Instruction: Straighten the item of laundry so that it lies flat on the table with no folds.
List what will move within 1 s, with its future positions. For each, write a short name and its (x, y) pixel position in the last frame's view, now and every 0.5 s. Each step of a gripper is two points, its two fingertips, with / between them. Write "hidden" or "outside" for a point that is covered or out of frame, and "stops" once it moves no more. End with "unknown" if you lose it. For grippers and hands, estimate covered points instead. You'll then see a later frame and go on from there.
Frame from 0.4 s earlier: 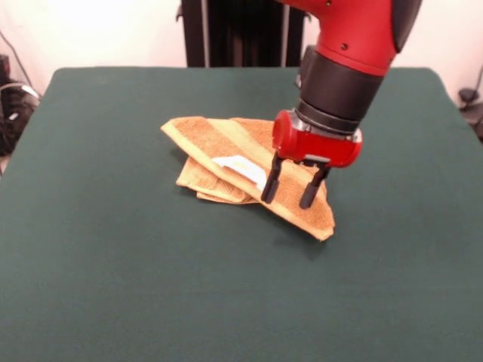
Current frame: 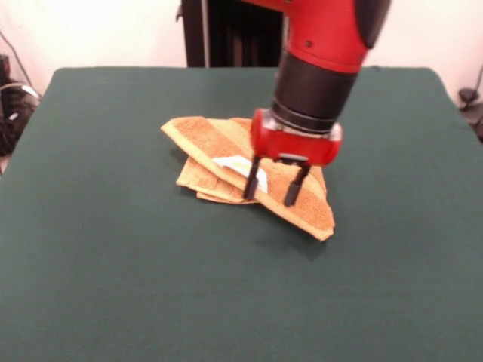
gripper: (289, 205)/(259, 200) (259, 208)/(228, 203) (274, 214)/(244, 210)

